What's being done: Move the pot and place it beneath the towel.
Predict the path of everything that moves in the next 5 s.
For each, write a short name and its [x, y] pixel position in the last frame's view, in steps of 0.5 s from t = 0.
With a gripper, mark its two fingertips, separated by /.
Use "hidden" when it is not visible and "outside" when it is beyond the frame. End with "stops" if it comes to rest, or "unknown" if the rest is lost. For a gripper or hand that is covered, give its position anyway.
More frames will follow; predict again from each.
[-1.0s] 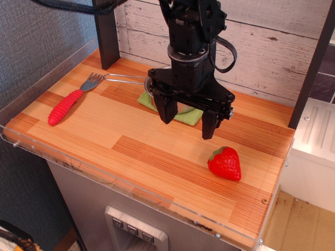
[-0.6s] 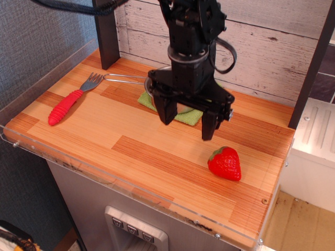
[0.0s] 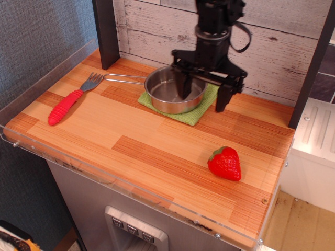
silver pot with wire handle: [174, 89] [174, 89] [174, 90] [168, 87] [158, 89] [142, 118] [130, 124] [132, 134] [131, 143] stops
black robot gripper: [184, 99]/[219, 111] [185, 100]/[216, 112] [192, 105]/[205, 112] [189, 101]/[198, 107] [181, 106]/[190, 110] [160, 138]/[167, 143] [145, 147]/[152, 152] [145, 158]/[152, 164] [145, 165]/[154, 172] [128, 151]/[154, 168] [100, 134]/[139, 151]

